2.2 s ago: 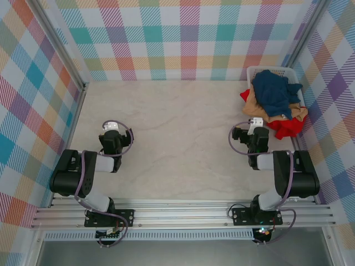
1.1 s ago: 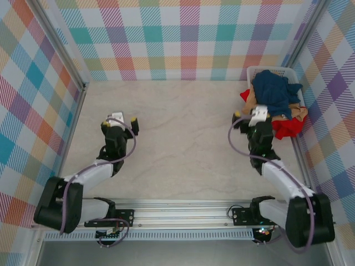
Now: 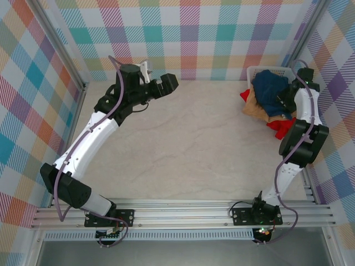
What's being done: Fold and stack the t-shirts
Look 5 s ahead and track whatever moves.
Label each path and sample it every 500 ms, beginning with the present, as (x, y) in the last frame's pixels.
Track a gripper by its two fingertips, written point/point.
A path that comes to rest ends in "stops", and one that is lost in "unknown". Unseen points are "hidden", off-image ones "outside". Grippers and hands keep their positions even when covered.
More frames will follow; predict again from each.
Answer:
navy blue t-shirt: (275, 94) (272, 89) (250, 71) (191, 90) (179, 127) (172, 143) (171, 146) (171, 146) (173, 141) (169, 136) (155, 143)
robot's left gripper: (160, 88)/(177, 81) (168, 92)/(185, 86) (151, 92)/(171, 84) (129, 97)/(149, 87) (151, 124)/(167, 115) (139, 141)/(155, 132) (156, 146)/(173, 141) (180, 137)/(195, 142) (183, 134)/(183, 134) (144, 112)/(145, 112) (132, 147)/(132, 147)
robot's right gripper: (279, 101)/(285, 108) (278, 79)/(278, 79) (243, 10)/(243, 11) (199, 38)/(199, 39) (195, 125)/(195, 125) (157, 149)/(164, 150) (196, 129)/(203, 134) (204, 128)/(210, 134) (205, 130)/(210, 136) (196, 119)/(201, 126) (176, 128)/(181, 136)

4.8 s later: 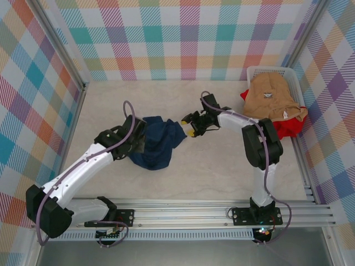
navy blue t-shirt: (156, 141) (153, 145) (150, 148) (150, 134) (154, 73) (163, 76) (174, 94) (184, 112) (184, 112) (181, 112) (179, 112)
robot's left gripper: (136, 141)/(136, 141) (129, 146)/(129, 146) (128, 142)/(128, 142) (124, 128)/(125, 128) (119, 60)/(121, 60) (124, 104)/(134, 102) (123, 117)/(131, 110) (145, 112)/(150, 106) (150, 106)/(150, 106) (148, 96)/(148, 96) (148, 94)/(148, 94)
robot's right gripper: (182, 124)/(187, 132) (175, 124)/(180, 132) (173, 121)/(176, 128) (180, 117)/(180, 117) (212, 46)/(212, 46) (215, 99)/(215, 99) (223, 104)/(224, 105) (218, 126)/(226, 132) (206, 130)/(212, 135) (209, 130)/(216, 135) (209, 135)/(215, 139)

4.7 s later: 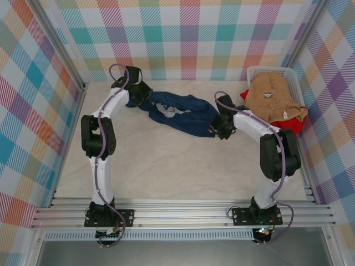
navy blue t-shirt: (180, 112) (178, 112) (177, 112) (174, 115) (169, 122) (167, 117) (167, 92) (170, 74) (170, 87) (163, 114) (163, 115)
robot's left gripper: (148, 95)/(148, 95) (148, 88)/(148, 88) (147, 61)/(147, 61) (130, 107)/(130, 107) (127, 117)/(127, 117) (127, 117)/(127, 117) (129, 91)/(129, 91) (100, 15)/(100, 15) (118, 138)/(123, 132) (144, 147)/(149, 142) (170, 139)/(175, 134)
robot's right gripper: (212, 131)/(217, 135) (209, 130)/(212, 133) (213, 118)/(218, 122) (214, 104)/(219, 110) (209, 110)/(214, 115) (210, 115)/(212, 117) (212, 85)/(212, 85) (249, 28)/(249, 28) (223, 108)/(226, 112) (219, 124)/(224, 128) (211, 121)/(215, 123)

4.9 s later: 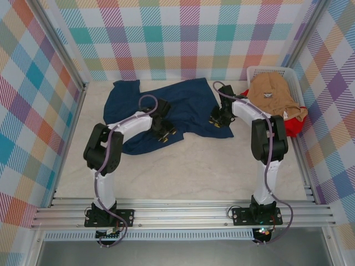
navy blue t-shirt: (163, 114) (165, 117) (167, 121) (168, 122) (165, 121) (163, 119) stops
robot's left gripper: (167, 139)/(173, 134) (160, 157)/(160, 157) (136, 166)/(136, 165) (113, 153)/(117, 146) (113, 151)/(113, 151) (101, 120)/(101, 119) (127, 141)/(132, 137) (131, 157)/(137, 154) (135, 155)/(137, 154) (132, 151)/(132, 151) (112, 163)/(112, 163)
robot's right gripper: (212, 122)/(215, 124) (212, 122)/(215, 124) (217, 130)/(222, 132) (219, 125)/(226, 128) (216, 131)/(223, 133) (208, 126)/(215, 129) (213, 129)/(220, 132) (216, 140)/(223, 145) (216, 143)/(223, 147) (217, 144)/(224, 149) (219, 152)/(225, 156)

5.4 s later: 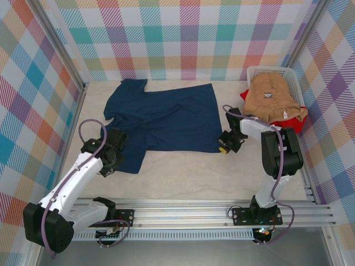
navy blue t-shirt: (161, 124) (167, 133) (168, 137) (173, 138) (173, 115) (170, 96) (166, 83) (167, 84) (170, 64) (166, 56) (162, 111)
robot's left gripper: (110, 166)/(110, 166) (115, 181)/(115, 180) (114, 185)/(114, 185) (125, 193)/(125, 193) (123, 120)/(123, 120) (99, 24)/(99, 24) (73, 33)/(73, 33) outside (87, 3)/(87, 3) (67, 10)/(67, 10) (125, 165)/(125, 165)
robot's right gripper: (222, 150)/(222, 150) (239, 163)/(239, 163) (235, 166)/(235, 166) (250, 165)/(250, 165) (237, 107)/(237, 107) (255, 36)/(255, 36) (259, 52)/(259, 52) (265, 25)/(265, 25) (258, 10)/(258, 10) (264, 26)/(264, 26) (222, 138)/(222, 138)

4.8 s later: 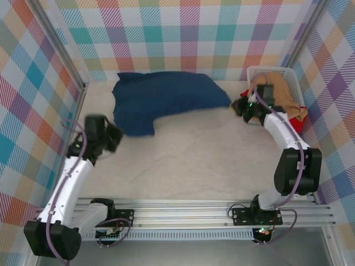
navy blue t-shirt: (164, 98) (160, 131) (167, 135) (165, 135) (167, 135) (168, 135) (170, 135) (172, 135) (172, 135) (154, 135) (146, 135)
robot's left gripper: (121, 132)/(121, 132) (123, 178)/(123, 178) (134, 186)/(134, 186) (123, 189)/(123, 189) (119, 190)/(119, 190) (121, 190)/(121, 190) (120, 183)/(120, 183) (114, 165)/(119, 156) (124, 139)/(127, 134) (101, 130)/(103, 125) (100, 126)/(104, 119)
robot's right gripper: (231, 106)/(231, 106) (222, 148)/(222, 148) (242, 160)/(242, 160) (222, 152)/(223, 152) (220, 154)/(220, 154) (242, 162)/(242, 162) (248, 159)/(248, 159) (238, 145)/(246, 149) (219, 140)/(226, 143) (212, 141)/(219, 145) (202, 135)/(209, 138)

